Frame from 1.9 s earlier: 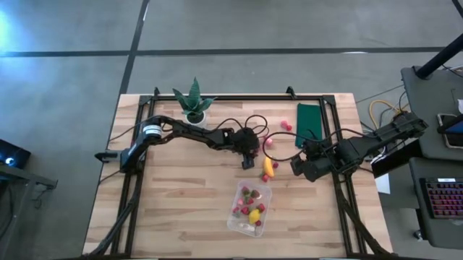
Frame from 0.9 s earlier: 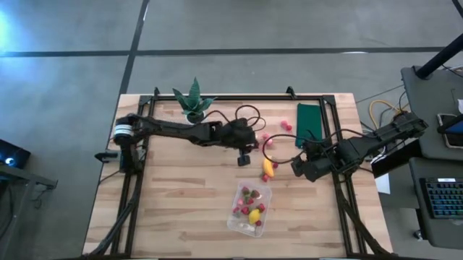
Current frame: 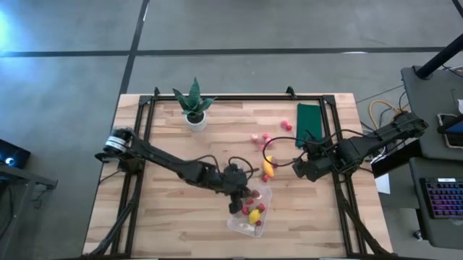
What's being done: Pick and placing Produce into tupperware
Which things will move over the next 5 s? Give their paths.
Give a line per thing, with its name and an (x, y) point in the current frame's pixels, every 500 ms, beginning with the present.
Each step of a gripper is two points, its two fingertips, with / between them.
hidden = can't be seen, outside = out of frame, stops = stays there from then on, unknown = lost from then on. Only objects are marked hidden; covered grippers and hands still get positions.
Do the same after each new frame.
pink and cream toy fruit: (255, 138) (255, 138) (255, 138) (255, 138) (255, 138) (255, 138) (255, 138) (255, 139) (255, 139) (256, 138) (258, 154)
robot's left gripper: (250, 191)/(251, 194) (251, 199)/(254, 210) (250, 147)/(253, 158) (250, 134)/(251, 144) (256, 133)/(256, 143) (256, 134)/(257, 145) (255, 137)/(256, 145) (256, 137)/(256, 143) (256, 138)/(257, 143) (256, 138)/(256, 143) (262, 145)/(262, 149)
robot's right gripper: (294, 158)/(305, 150) (295, 158)/(305, 150) (297, 153)/(307, 146) (299, 147)/(309, 141) (300, 146)/(310, 141) (301, 146)/(311, 140) (301, 146)/(311, 140) (301, 146)/(311, 140) (299, 146)/(310, 140) (299, 146)/(309, 141) (300, 151)/(309, 145)

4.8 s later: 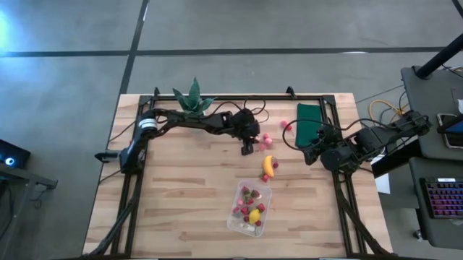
pink and cream toy fruit: (257, 138) (259, 178) (255, 194) (252, 201) (252, 205) stops
dark red berry: (276, 165) (276, 165) (276, 165) (276, 165) (276, 165) hidden hidden hidden hidden hidden (244, 204)
robot's left gripper: (258, 138)/(259, 141) (262, 174)/(262, 179) (244, 204)/(245, 209) (247, 201)/(249, 210) (248, 188)/(251, 202) (228, 177)/(231, 191) (214, 158)/(219, 172) (209, 157)/(215, 170) (209, 158)/(214, 170) (208, 158)/(213, 171) (204, 160)/(210, 172)
robot's right gripper: (299, 146)/(309, 141) (299, 158)/(309, 151) (298, 163)/(308, 157) (298, 165)/(309, 160) (294, 168)/(304, 163) (275, 166)/(285, 160) (272, 168)/(280, 163) (273, 167)/(277, 164) (273, 170)/(275, 168) (259, 195)/(261, 191) (263, 188)/(270, 178)

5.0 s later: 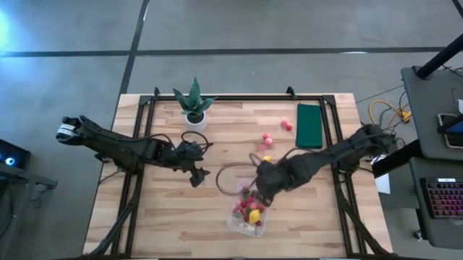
yellow toy banana: (265, 166) (265, 167) (265, 167) (266, 166) (266, 165) (262, 170) (252, 186) (244, 198) stops
robot's right gripper: (263, 188)/(270, 178) (259, 167)/(272, 162) (260, 171)/(272, 166) (261, 169)/(270, 166) (261, 168)/(267, 166) (257, 181)/(262, 178) (251, 205)/(258, 199) (266, 180)/(277, 174) (264, 184)/(273, 176) (259, 183)/(267, 175) (262, 183)/(269, 175)

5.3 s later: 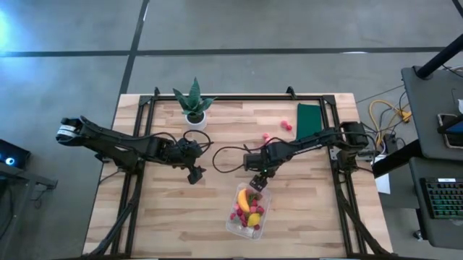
robot's left gripper: (200, 157)/(206, 169) (200, 157)/(206, 169) (201, 157)/(206, 169) (201, 157)/(206, 169) (201, 157)/(206, 170) (203, 157)/(209, 169) (203, 156)/(209, 168) (201, 139)/(207, 150) (207, 130)/(213, 142) (216, 133)/(221, 144) (245, 138)/(246, 149)
robot's right gripper: (261, 184)/(267, 175) (265, 183)/(269, 177) (262, 183)/(266, 177) (260, 180)/(264, 176) (251, 172)/(255, 168) (256, 205)/(260, 197) (265, 157)/(275, 151) (258, 151)/(268, 147) (256, 152)/(266, 149) (255, 144)/(265, 140) (272, 125)/(282, 122)

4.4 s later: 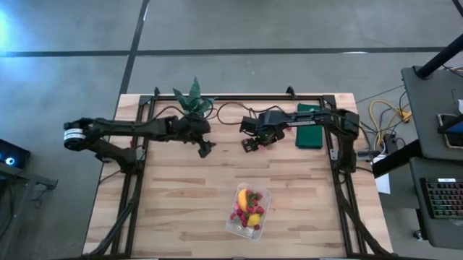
pink toy fruit: (262, 147) (262, 147) (262, 147) (262, 148) (262, 148) (260, 149) (258, 151) (253, 165) (250, 184) hidden hidden
robot's left gripper: (210, 132)/(216, 143) (240, 137)/(241, 147) (261, 136)/(263, 147) (262, 143)/(264, 154) (262, 143)/(264, 152) (263, 149)/(264, 155) (260, 145)/(260, 148) (255, 165)/(255, 168) (251, 198)/(251, 201) (249, 208)/(249, 211) (250, 203)/(252, 214)
robot's right gripper: (256, 148)/(265, 144) (268, 125)/(278, 123) (281, 126)/(291, 122) (290, 119)/(301, 116) (291, 118)/(302, 116) (291, 119)/(301, 116) (283, 142)/(292, 138) (284, 152)/(294, 150) (286, 150)/(295, 147) (285, 149)/(294, 146) (278, 146)/(286, 142)

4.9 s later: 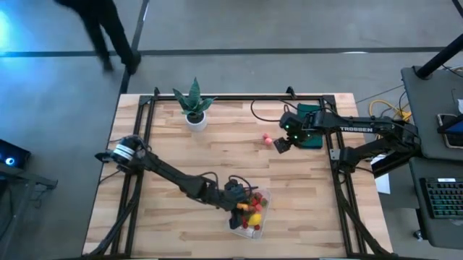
pink toy peach: (268, 142) hidden hidden hidden hidden hidden (261, 193) (257, 199) stops
robot's left gripper: (250, 205)/(252, 213) (243, 189)/(247, 203) (230, 171)/(235, 185) (226, 170)/(230, 184) (226, 170)/(231, 183) (226, 170)/(230, 184) (226, 170)/(231, 184) (227, 170)/(231, 184) (235, 169)/(240, 182) (246, 144)/(252, 154) (256, 135)/(260, 146)
robot's right gripper: (280, 147)/(288, 144) (273, 145)/(281, 141) (264, 142)/(272, 138) (268, 144)/(274, 140) (266, 142)/(270, 139) (268, 165)/(271, 161) (262, 197)/(265, 191) (257, 191)/(260, 181) (274, 182)/(276, 171) (303, 182)/(299, 171) (299, 179)/(296, 167)

